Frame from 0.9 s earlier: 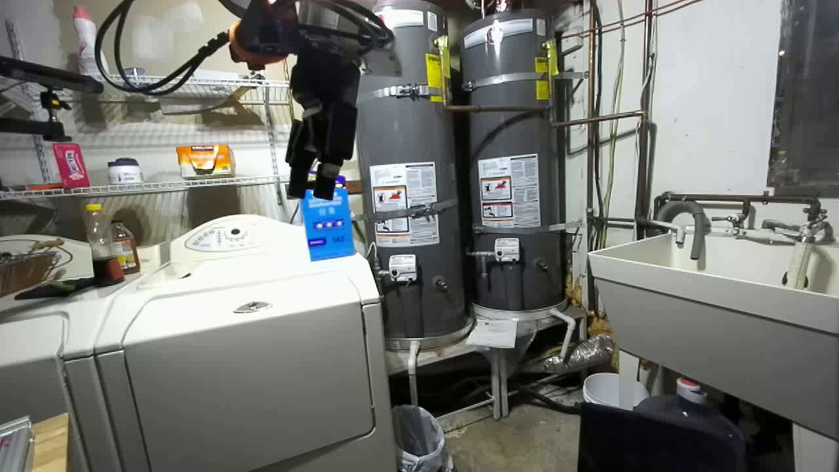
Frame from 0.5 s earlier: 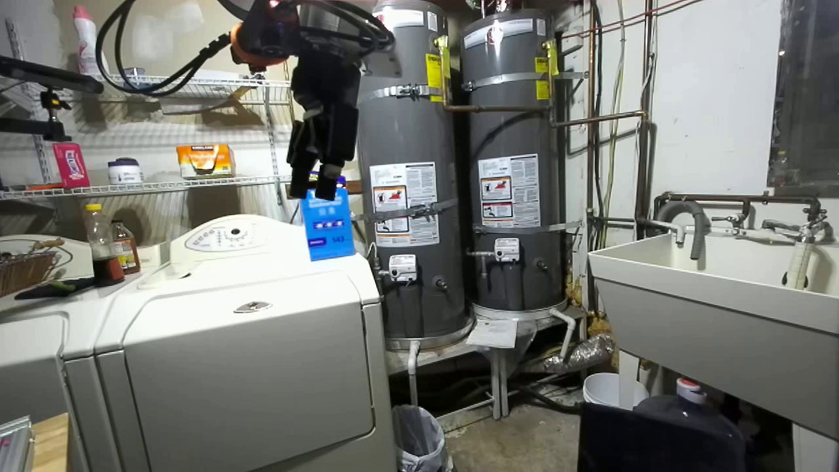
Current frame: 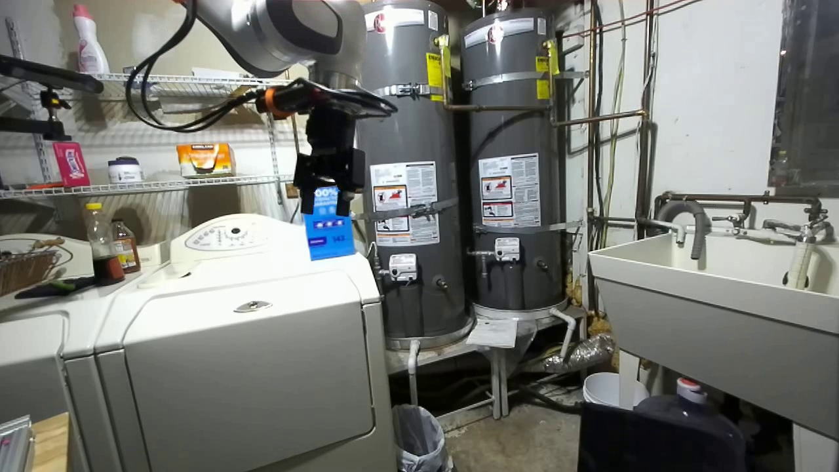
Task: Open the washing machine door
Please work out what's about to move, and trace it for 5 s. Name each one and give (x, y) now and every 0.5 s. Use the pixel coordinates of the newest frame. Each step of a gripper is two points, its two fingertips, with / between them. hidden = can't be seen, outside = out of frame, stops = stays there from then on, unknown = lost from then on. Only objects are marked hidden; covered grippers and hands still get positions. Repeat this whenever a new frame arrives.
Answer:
gripper: (343, 216)/(310, 215) (315, 221)/(279, 220) (310, 221)/(275, 220) (289, 232)/(256, 234) (280, 234)/(252, 236) (229, 258)/(214, 255) (228, 262)/(215, 258) (229, 282)/(224, 273) (215, 283)/(210, 272) (205, 284)/(200, 273) (190, 297)/(185, 285)

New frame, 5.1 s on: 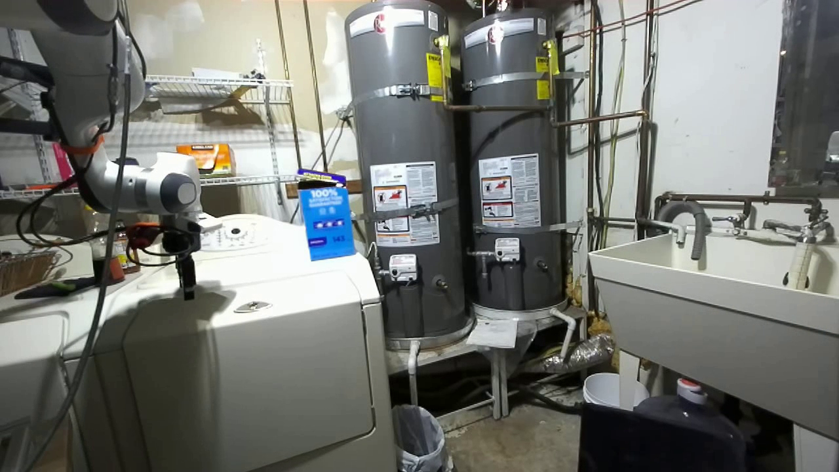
white washing machine door: (248, 372) (248, 372) (248, 372) (248, 372) (248, 372) (248, 372) (247, 373) (243, 380) (249, 394) (291, 404) (351, 406)
gripper: (190, 298)/(186, 286) (193, 305)/(189, 293) (192, 306)/(188, 295) (193, 309)/(190, 301) (207, 303)/(205, 293) (202, 298)/(200, 288) (196, 306)/(194, 296) (198, 316)/(200, 313) (225, 319)/(233, 320) (236, 287)/(248, 289) (230, 310)/(251, 309)

